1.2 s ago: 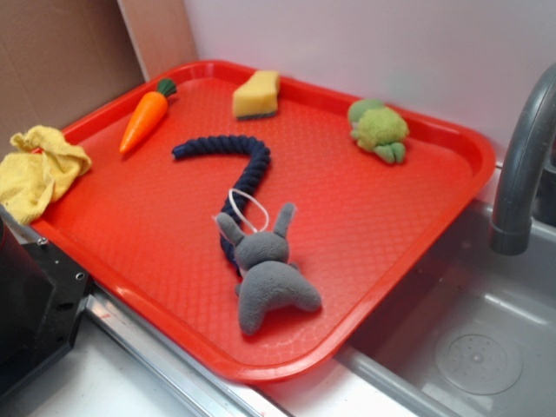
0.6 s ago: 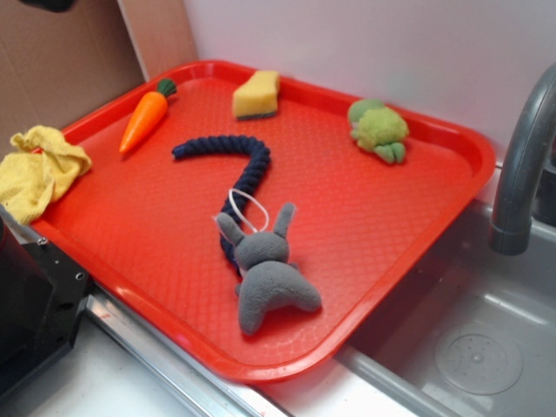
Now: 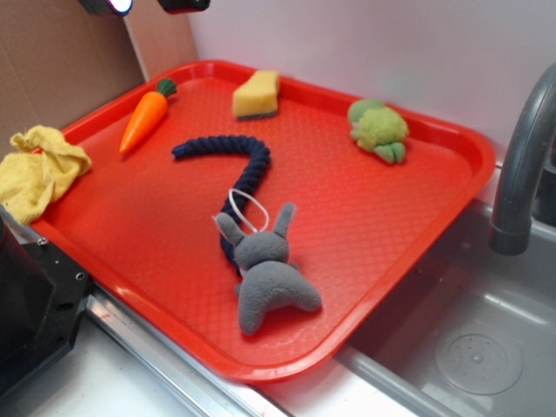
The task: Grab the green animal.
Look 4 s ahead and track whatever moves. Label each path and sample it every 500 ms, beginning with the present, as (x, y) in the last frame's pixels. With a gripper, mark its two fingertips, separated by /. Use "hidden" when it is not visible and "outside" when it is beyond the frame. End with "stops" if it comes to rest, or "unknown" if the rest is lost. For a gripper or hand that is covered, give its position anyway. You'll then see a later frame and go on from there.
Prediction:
green plush turtle: (378, 129) (378, 129) (378, 129) (378, 129) (378, 129) (378, 129) (351, 114) (318, 96) (284, 77)
black robot gripper: (112, 10)/(180, 10) (117, 13)/(185, 13) (175, 34)/(243, 42) (280, 76)/(347, 95) (312, 91)/(382, 103) (323, 102)/(397, 101) (303, 92)/(371, 91) (275, 76)/(333, 78) (247, 61)/(296, 66)

